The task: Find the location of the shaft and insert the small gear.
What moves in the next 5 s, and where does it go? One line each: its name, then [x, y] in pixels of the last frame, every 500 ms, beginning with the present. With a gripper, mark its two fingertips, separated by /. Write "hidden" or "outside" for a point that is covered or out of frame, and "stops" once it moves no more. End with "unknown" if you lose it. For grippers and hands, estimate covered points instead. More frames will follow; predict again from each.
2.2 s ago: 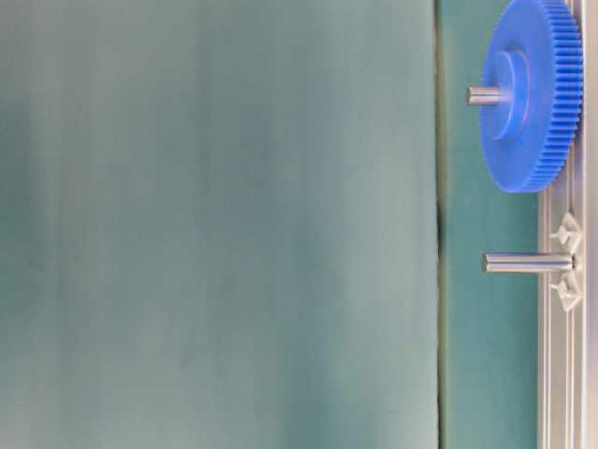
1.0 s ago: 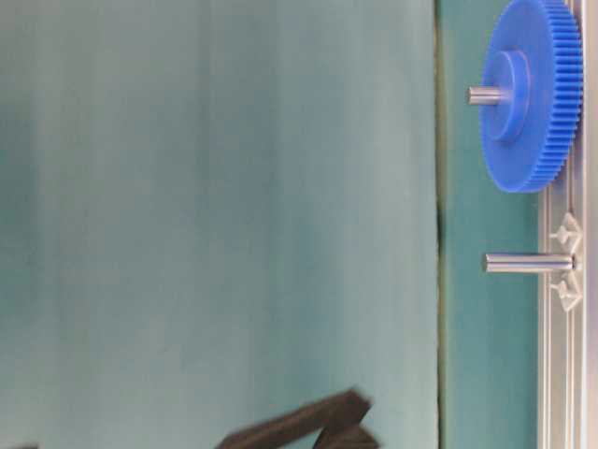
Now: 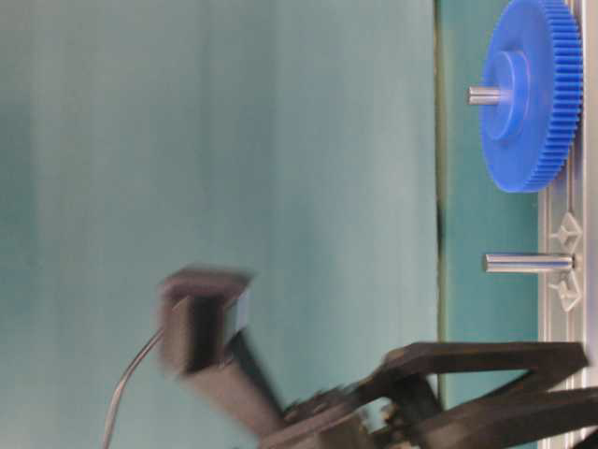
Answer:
small blue gear: hidden hidden hidden hidden hidden hidden hidden hidden [485, 311] [418, 295] [456, 282]
black robot gripper: [596, 402]/[586, 355] outside outside outside outside outside outside outside [479, 318]/[456, 302] [411, 301]/[394, 290] [450, 284]/[431, 277]

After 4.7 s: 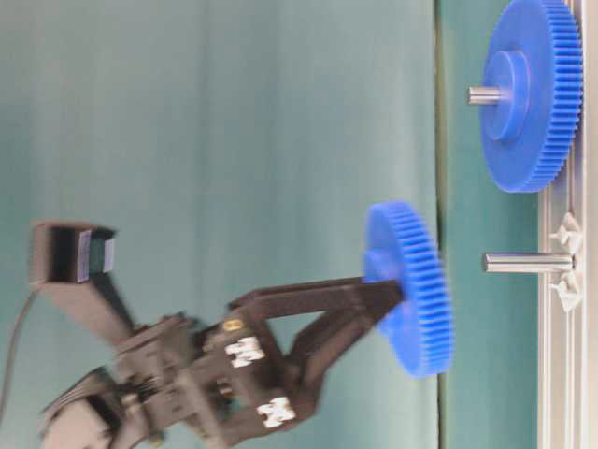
small blue gear: [409, 288] [482, 279] [483, 266] [483, 262] [483, 263] [489, 263] [498, 263] [507, 263] [519, 263] [525, 263] [525, 263]
black robot gripper: [402, 293]/[386, 284] [478, 280]/[457, 273] [480, 265]/[458, 262] [481, 260]/[459, 258] [474, 255]/[452, 252] [460, 250]/[442, 247] [444, 248]/[431, 245] [425, 247]/[417, 243] [346, 267]/[339, 262] [287, 308]/[279, 300] [260, 353]/[251, 343]

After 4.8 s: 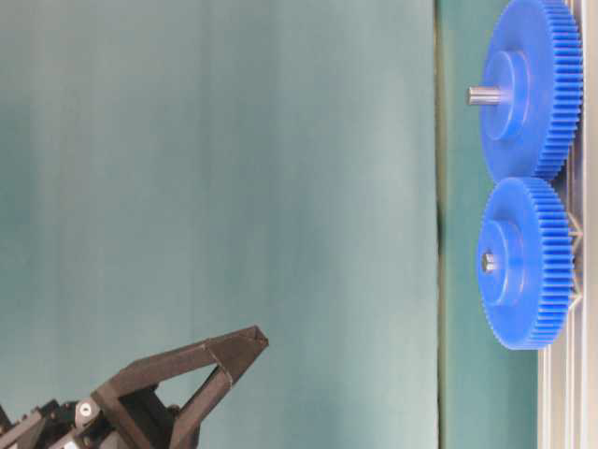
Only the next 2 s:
black robot gripper: [266, 342]/[258, 332] [252, 366]/[243, 355] [238, 389]/[228, 379] [231, 412]/[221, 402] [231, 435]/[220, 426]

